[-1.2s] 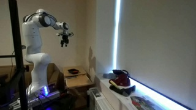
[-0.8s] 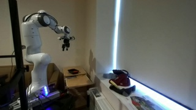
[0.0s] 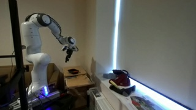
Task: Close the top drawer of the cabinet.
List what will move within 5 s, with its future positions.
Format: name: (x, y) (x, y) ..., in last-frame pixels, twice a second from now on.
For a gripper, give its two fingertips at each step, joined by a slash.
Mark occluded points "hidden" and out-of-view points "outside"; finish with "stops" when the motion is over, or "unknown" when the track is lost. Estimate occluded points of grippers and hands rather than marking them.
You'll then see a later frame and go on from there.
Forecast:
wooden top drawer: (78, 82) (78, 82) (78, 82) (78, 82) (78, 82) (78, 82) (78, 82) (78, 82) (78, 80) (77, 79) (76, 77)
black robot gripper: (66, 62)/(68, 61) (72, 70)/(72, 69) (81, 79)/(77, 79) (82, 82)/(78, 81) (80, 83)/(74, 80) (77, 84)/(70, 81) (78, 85)/(70, 83) (79, 86)/(71, 85) (78, 86)/(70, 85) (76, 86)/(69, 85) (74, 86)/(68, 85)

